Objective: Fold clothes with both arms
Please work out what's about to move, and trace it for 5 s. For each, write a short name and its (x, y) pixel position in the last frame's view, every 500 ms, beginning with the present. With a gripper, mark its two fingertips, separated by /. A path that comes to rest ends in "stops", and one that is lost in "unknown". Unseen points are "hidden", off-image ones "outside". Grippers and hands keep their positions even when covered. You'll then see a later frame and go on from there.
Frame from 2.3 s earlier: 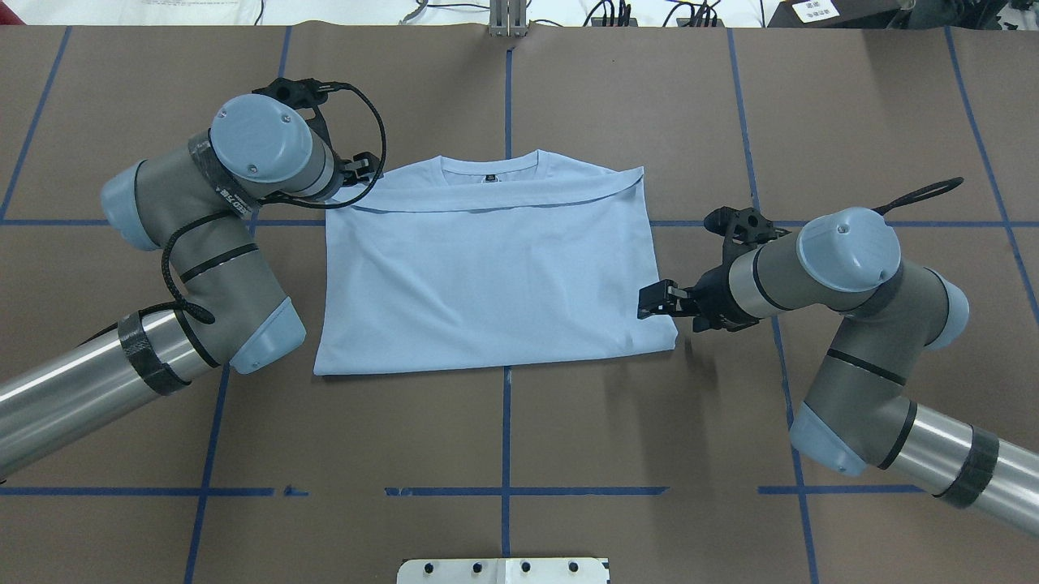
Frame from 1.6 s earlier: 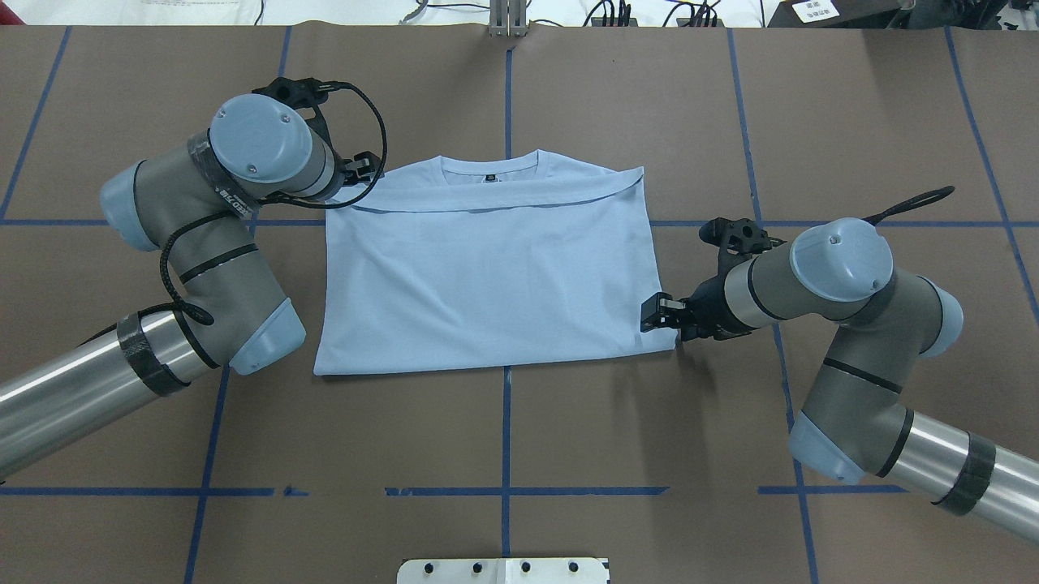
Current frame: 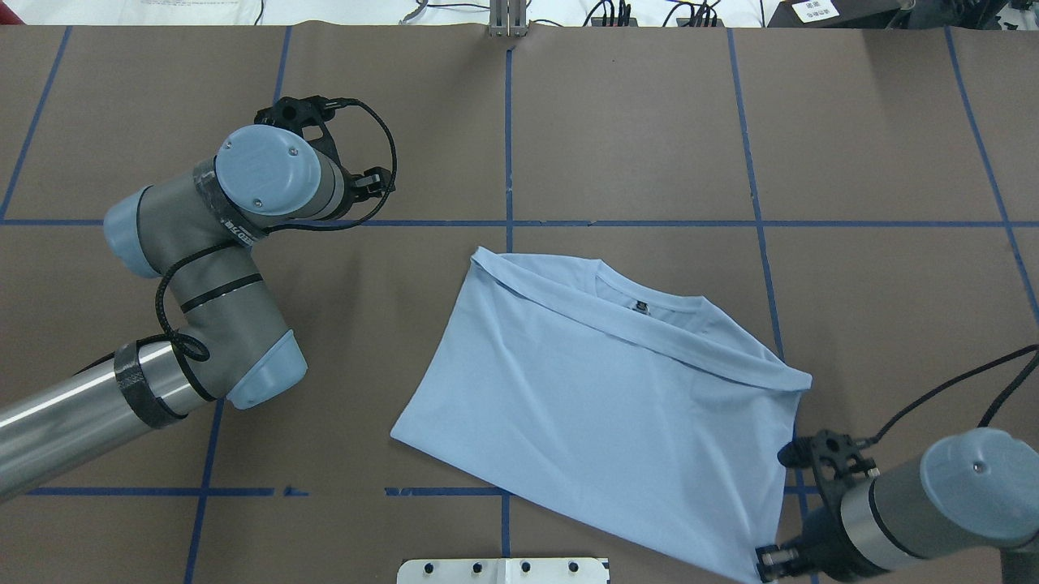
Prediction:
light blue T-shirt: (609, 409) (626, 432) (628, 435) (628, 435) (628, 435) (628, 435) (628, 435) (630, 429) (619, 409) (586, 375) (554, 338)
robot's left gripper: (319, 207)/(377, 192) (339, 230)/(398, 214) (358, 315)/(416, 291) (399, 440)/(448, 401) (405, 466)/(448, 426) (408, 457)/(438, 428) (418, 449)/(426, 442) (420, 439)/(421, 438) (425, 344)/(426, 343) (407, 239)/(408, 238) (381, 147)/(382, 146)
robot's right gripper: (759, 566)/(760, 566) outside (714, 500)/(773, 497) (708, 393)/(764, 400) (702, 382)/(757, 388) (701, 381)/(757, 388) (701, 381)/(757, 388) (701, 381)/(757, 388) (699, 381)/(754, 388) (695, 379)/(751, 386) (691, 372)/(746, 379)

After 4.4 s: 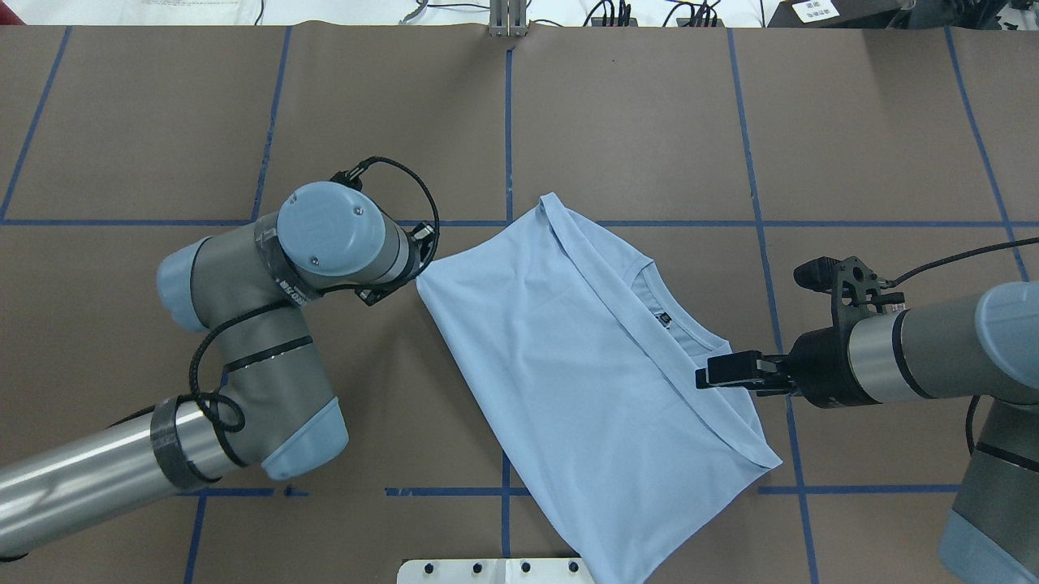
light blue T-shirt: (594, 384) (562, 347) (529, 309) (497, 272) stops
robot's left gripper: (412, 265)/(413, 264) (377, 167)/(378, 167) (410, 107)/(410, 106) (392, 99)/(412, 88) (365, 123)/(415, 103) (324, 156)/(381, 139) (302, 184)/(360, 167) (296, 198)/(355, 182) (301, 209)/(359, 192) stops
robot's right gripper: (697, 380)/(753, 387) (690, 374)/(746, 381) (692, 368)/(748, 376) (690, 363)/(745, 371) (659, 343)/(717, 349) (589, 341)/(651, 335) (543, 394)/(603, 372) (536, 415)/(585, 386) (553, 403)/(581, 382) (561, 394)/(575, 384) (561, 396)/(574, 386)

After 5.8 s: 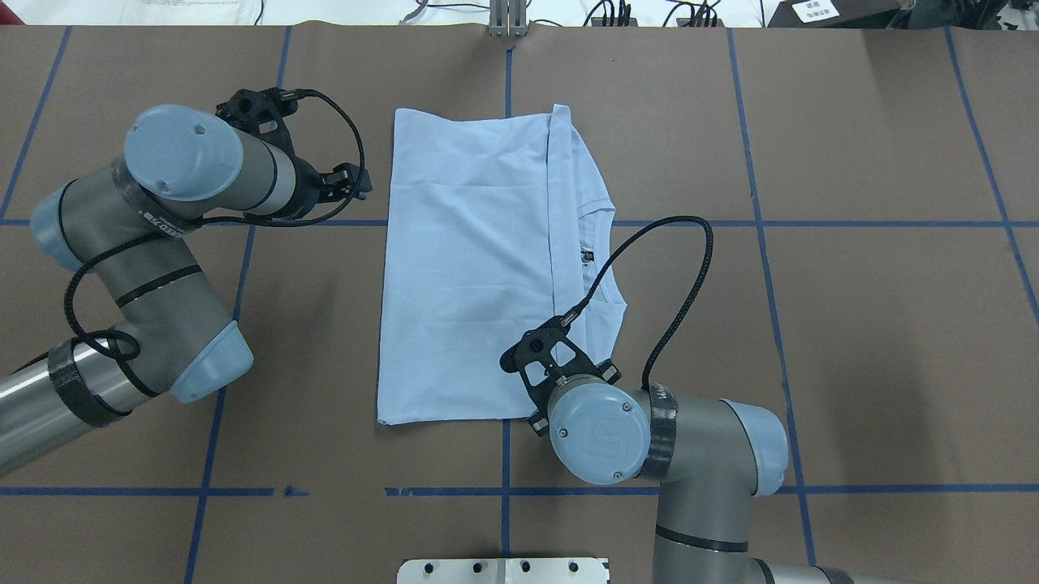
light blue T-shirt: (494, 268) (494, 268) (511, 281) stops
robot's left gripper: (303, 210)/(361, 193) (306, 209)/(363, 192) (308, 208)/(366, 192) (309, 208)/(367, 192) (324, 227)/(382, 209) (387, 347)/(439, 312) (388, 418)/(438, 377) (390, 444)/(440, 405) (393, 447)/(437, 413) (404, 444)/(433, 422) (407, 448)/(436, 426)
robot's right gripper: (566, 391)/(571, 387) (586, 367)/(586, 367) (630, 399)/(631, 399) (640, 378)/(657, 376) (605, 339)/(667, 337) (594, 328)/(657, 328) stops

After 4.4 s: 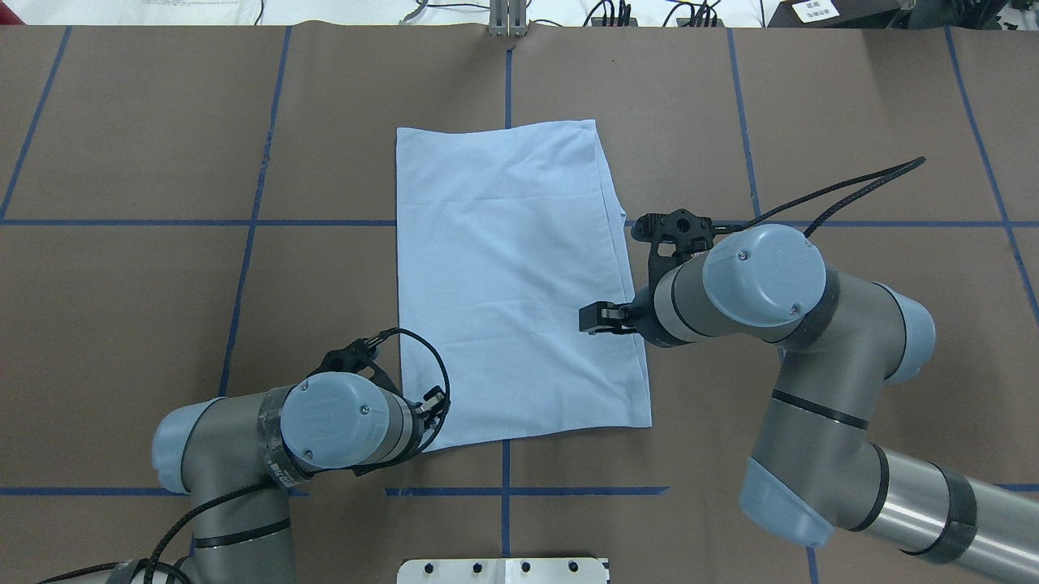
robot's left gripper: (402, 444)/(433, 420) (406, 448)/(435, 426) (410, 446)/(434, 428) (423, 435)/(424, 434) (429, 435)/(430, 434) stops
robot's right gripper: (593, 328)/(655, 330) (596, 328)/(658, 330) (596, 328)/(658, 330) (594, 329)/(657, 331) (578, 358)/(640, 367) (572, 390)/(632, 413) (589, 398)/(647, 423) (592, 402)/(650, 427) (593, 402)/(650, 427) (599, 407)/(637, 423) (609, 413)/(612, 414)

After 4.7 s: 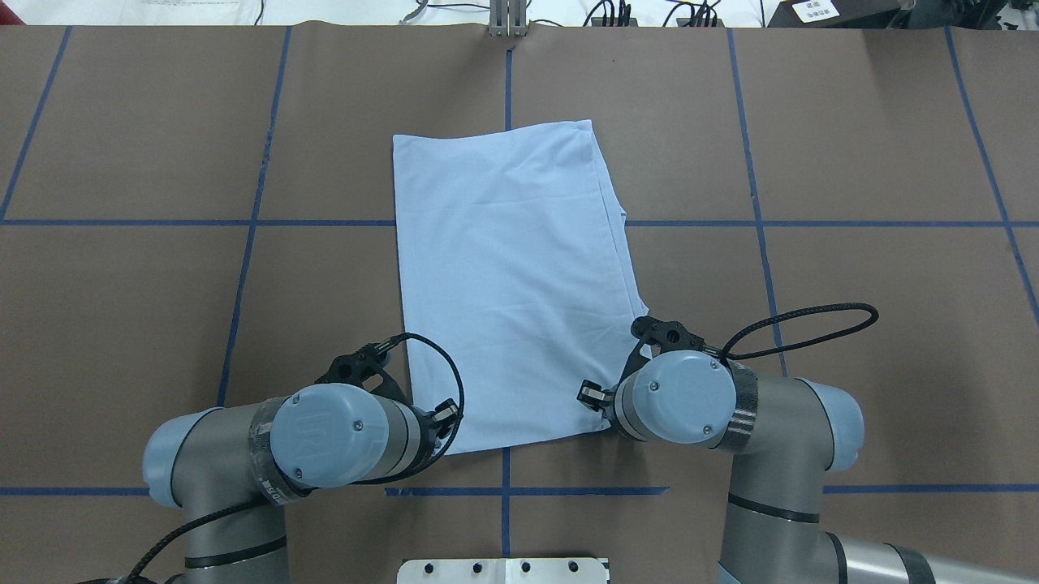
light blue T-shirt: (515, 290) (510, 312) (504, 334) (501, 361) (500, 370) (498, 336) (495, 321) (492, 306) stops
robot's left gripper: (434, 440)/(435, 440) (434, 440)/(435, 439) (429, 468)/(430, 467) (418, 537)/(420, 536) (407, 496)/(409, 495) (389, 409)/(390, 408) (389, 350)/(390, 350) (386, 267)/(387, 266) (340, 215)/(382, 196) (315, 192)/(372, 173) (313, 191)/(371, 173)
robot's right gripper: (605, 410)/(628, 420) (605, 410)/(609, 411) (601, 413)/(604, 415) (608, 499)/(612, 500) (597, 463)/(600, 465) (569, 345)/(573, 347) (552, 296)/(556, 297) (539, 242)/(544, 245) (539, 174)/(580, 196) (535, 173)/(590, 194) (531, 242)/(589, 247)

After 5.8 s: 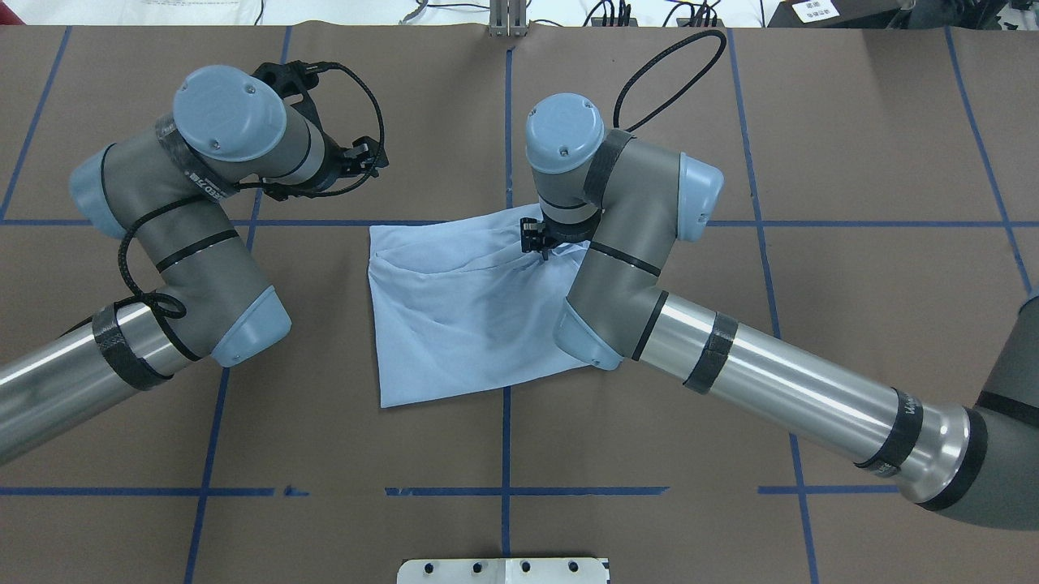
robot's left gripper: (315, 190)/(373, 171) (319, 187)/(377, 169) (292, 160)/(352, 145) (109, 75)/(178, 77) outside outside outside outside outside stops
robot's right gripper: (550, 255)/(607, 249) (587, 215)/(643, 207) (620, 154)/(679, 146) (753, 100)/(813, 91) (999, 112)/outside outside outside outside outside outside outside

